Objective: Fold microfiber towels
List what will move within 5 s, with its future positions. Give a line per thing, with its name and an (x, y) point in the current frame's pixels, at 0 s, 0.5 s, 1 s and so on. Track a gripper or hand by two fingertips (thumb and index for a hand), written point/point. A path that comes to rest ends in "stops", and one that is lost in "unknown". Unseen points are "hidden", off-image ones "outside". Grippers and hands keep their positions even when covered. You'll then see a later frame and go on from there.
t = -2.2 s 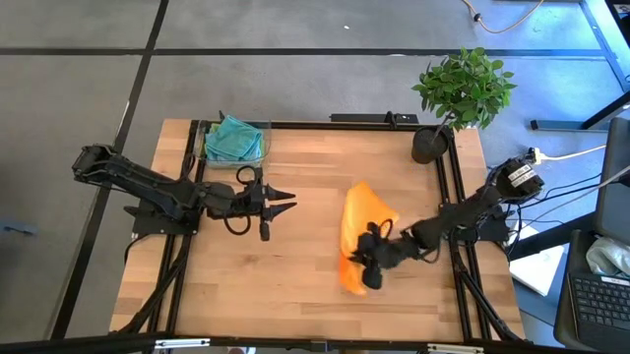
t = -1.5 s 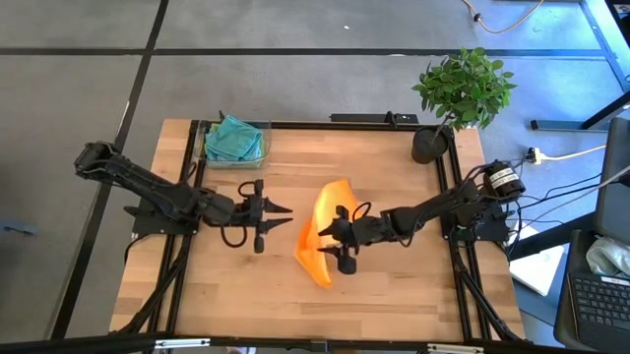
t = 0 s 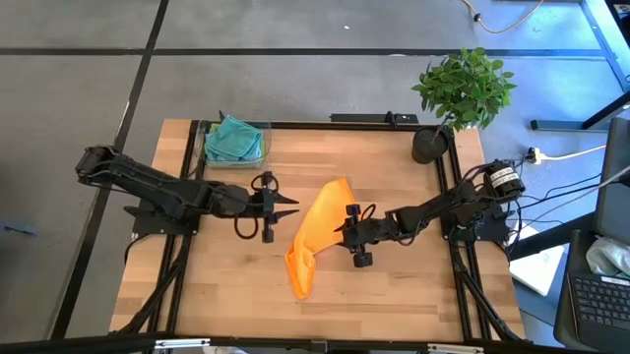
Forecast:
robot's left gripper: (299, 204)/(299, 210) (324, 219)/(325, 225) (327, 236)/(327, 242) (327, 237)/(328, 243) (324, 228)/(326, 234) stops
robot's right gripper: (336, 244)/(334, 232) (353, 260)/(350, 249) (367, 262)/(363, 251) (376, 261)/(373, 250) (366, 255)/(364, 244) (358, 251)/(356, 240) (356, 240)/(355, 229) (359, 234)/(359, 223) (353, 224)/(355, 214) (350, 224)/(350, 217) (355, 237)/(355, 237)

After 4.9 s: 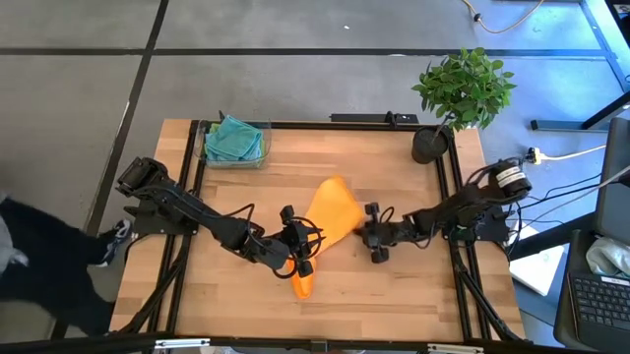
orange microfiber towel: (325, 228) (330, 235) (335, 243) (340, 250) (343, 255) (344, 256) stops
hand on the left: outside outside outside outside (8, 186)/(14, 180) (10, 187)/(17, 181) (11, 179)/(17, 173) (13, 173)/(20, 167) (15, 167)/(23, 161) (13, 171)/(21, 166) (14, 174)/(22, 168)
hand on the right: outside outside outside outside (5, 220)/(21, 215) (5, 224)/(21, 223) (5, 214)/(20, 214) (4, 206)/(16, 207) (3, 198)/(13, 200) (3, 203)/(13, 205) (4, 205)/(15, 206)
robot's left gripper: (324, 231)/(326, 236) (324, 231)/(326, 236) (324, 231)/(326, 237) (331, 242)/(332, 248) (326, 259)/(327, 265) (325, 263)/(325, 269) (310, 299)/(310, 305) (298, 300)/(298, 306) (299, 302)/(298, 308) (296, 300)/(294, 310) (297, 297)/(294, 310)
robot's right gripper: (353, 232)/(353, 232) (359, 249)/(359, 249) (360, 239)/(359, 238) (365, 252)/(365, 252) (396, 271)/(396, 270) (395, 274)/(395, 273) (400, 277)/(399, 276) (405, 281)/(404, 280) stops

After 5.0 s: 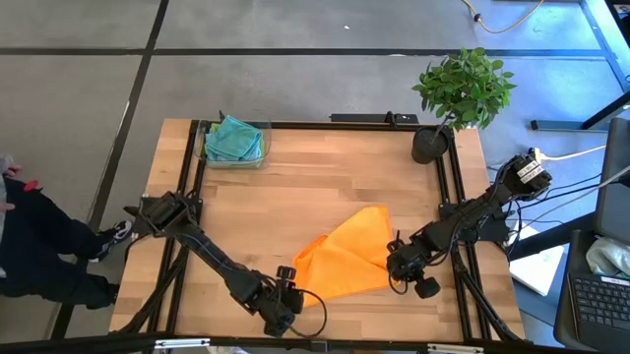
orange microfiber towel: (348, 258) (348, 258) (347, 258) (345, 249) (341, 224) (344, 236) (350, 273) (350, 253) (348, 250) (359, 289) (344, 248)
hand on the left: (14, 174)/(22, 168) (9, 178)/(18, 171) (6, 182)/(15, 177) (6, 189)/(14, 186) (8, 195)/(15, 191) (8, 194)/(16, 188) (7, 196)/(16, 188) (5, 190)/(15, 186) (3, 188)/(10, 184) (4, 187)/(12, 183) (6, 184)/(15, 180)
hand on the right: (4, 205)/(15, 206) (8, 204)/(23, 203) (12, 203)/(29, 201) (15, 201)/(28, 203) (17, 200)/(28, 206) (13, 213)/(27, 220) (24, 250)/(58, 253) (18, 236)/(51, 236) (17, 219)/(47, 217) (15, 228)/(45, 229) (17, 221)/(45, 220)
robot's left gripper: (297, 297)/(294, 310) (297, 298)/(294, 310) (298, 305)/(298, 305) (293, 281)/(293, 281) (288, 237)/(288, 237) (289, 254)/(289, 254) (278, 284)/(278, 284) (285, 250)/(285, 250) (285, 277)/(285, 277) (285, 276)/(285, 276) (285, 238)/(285, 238)
robot's right gripper: (404, 281)/(404, 280) (405, 281)/(404, 280) (401, 279)/(401, 279) (389, 252)/(389, 252) (388, 192)/(388, 192) (395, 200)/(395, 199) (416, 252)/(416, 251) (403, 197)/(403, 196) (409, 248)/(409, 247) (403, 225)/(403, 225) (388, 211)/(388, 211)

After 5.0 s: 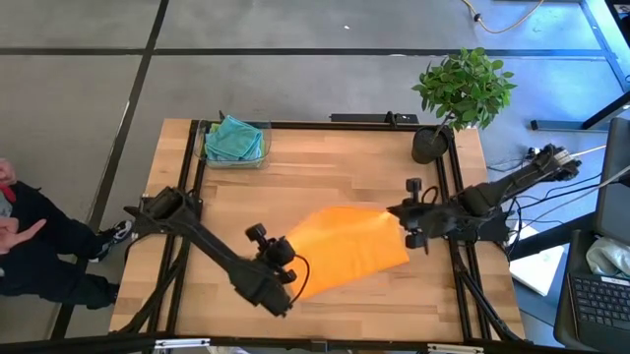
orange microfiber towel: (344, 248) (335, 250) (332, 250) (332, 248) (332, 248) (331, 247) (328, 243) (327, 241) (326, 239) stops
hand on the right: (17, 221)/(45, 220) (18, 231)/(48, 234) (21, 242)/(51, 249) (23, 240)/(50, 246) (25, 231)/(49, 234) (21, 221)/(37, 221) (10, 199)/(14, 210) (10, 200)/(17, 213) (11, 204)/(18, 216) (12, 208)/(19, 219) (12, 209)/(19, 220)
robot's left gripper: (285, 238)/(285, 238) (275, 239)/(275, 239) (267, 239)/(267, 239) (259, 237)/(263, 241) (272, 248)/(275, 251) (302, 260)/(303, 263) (306, 263)/(308, 266) (301, 275)/(302, 276) (296, 269)/(297, 270) (306, 276)/(306, 276) (313, 268)/(314, 268)
robot's right gripper: (388, 211)/(388, 211) (376, 211)/(376, 210) (370, 201)/(370, 201) (363, 189)/(364, 178) (366, 214)/(365, 202) (362, 218)/(361, 210) (353, 210)/(353, 204) (354, 241)/(351, 236) (363, 253)/(361, 247) (369, 224)/(369, 219) (352, 206)/(351, 201)

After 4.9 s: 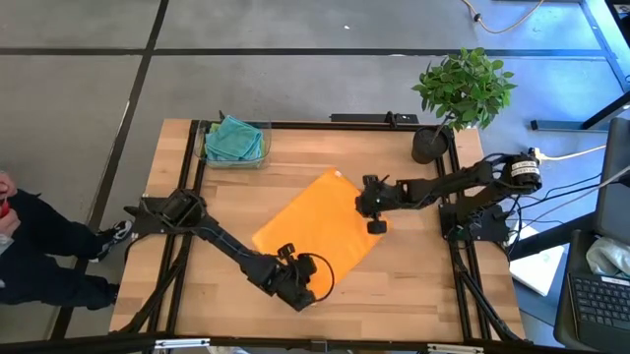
hand on the left: (7, 196)/(16, 192) (6, 195)/(16, 190) (9, 191)/(18, 187) (13, 185)/(22, 184) (17, 180)/(26, 181) (18, 172)/(27, 174) (14, 152)/(23, 160) (13, 169)/(21, 175) (7, 200)/(17, 200) (14, 200)/(23, 200) (28, 159)/(36, 163)
hand on the right: (13, 209)/(20, 220) (12, 209)/(19, 218) (13, 204)/(22, 209) (15, 197)/(26, 198) (18, 189)/(30, 187) (16, 180)/(26, 176) (13, 159)/(25, 163) (14, 178)/(25, 185) (23, 200)/(36, 198) (30, 206)/(44, 210) (49, 172)/(58, 181)
robot's left gripper: (311, 271)/(311, 271) (322, 266)/(322, 266) (295, 252)/(295, 252) (300, 259)/(300, 259) (311, 270)/(311, 271) (316, 274)/(316, 274) (299, 269)/(299, 269) (294, 265)/(294, 266) (297, 258)/(297, 259) stops
robot's right gripper: (357, 210)/(357, 205) (348, 201)/(348, 197) (346, 232)/(345, 226) (358, 233)/(357, 228) (342, 224)/(341, 219) (344, 229)/(342, 223) (359, 288)/(355, 283) (357, 294)/(348, 286) (354, 296)/(348, 290) stops

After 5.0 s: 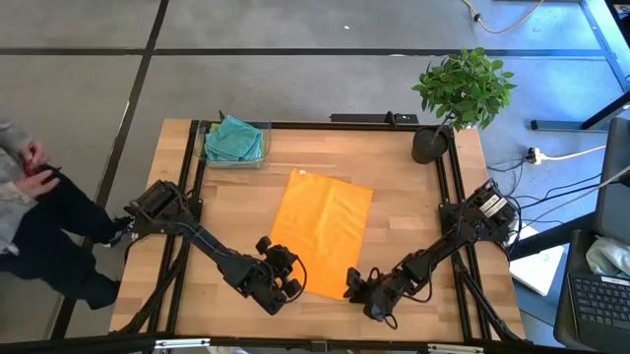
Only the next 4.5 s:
orange microfiber towel: (320, 234) (320, 234) (320, 234) (325, 238) (328, 240) stops
hand on the left: (28, 159)/(36, 163) (20, 136)/(28, 144) (31, 95)/(44, 90) (63, 58)/(76, 53) (77, 43)/(87, 38) outside outside outside outside outside
hand on the right: (49, 172)/(58, 181) (15, 155)/(23, 160) (46, 93)/(57, 90) (75, 59)/(87, 55) (87, 37)/(97, 32) (62, 13)/(72, 10) outside outside outside outside
robot's left gripper: (298, 256)/(298, 256) (304, 258)/(304, 258) (303, 260)/(304, 260) (295, 283)/(295, 284) (288, 311)/(287, 315) (285, 294)/(284, 301) (281, 289)/(280, 299) (285, 287)/(285, 297) (286, 287)/(286, 289) (293, 303)/(293, 303)
robot's right gripper: (350, 297)/(345, 293) (346, 297)/(342, 293) (344, 296)/(344, 295) (356, 300)/(355, 300) (368, 297)/(367, 296) (367, 299)/(366, 298) (368, 298)/(367, 297) (368, 298)/(367, 297) (369, 299)/(368, 299) (377, 307)/(377, 307)

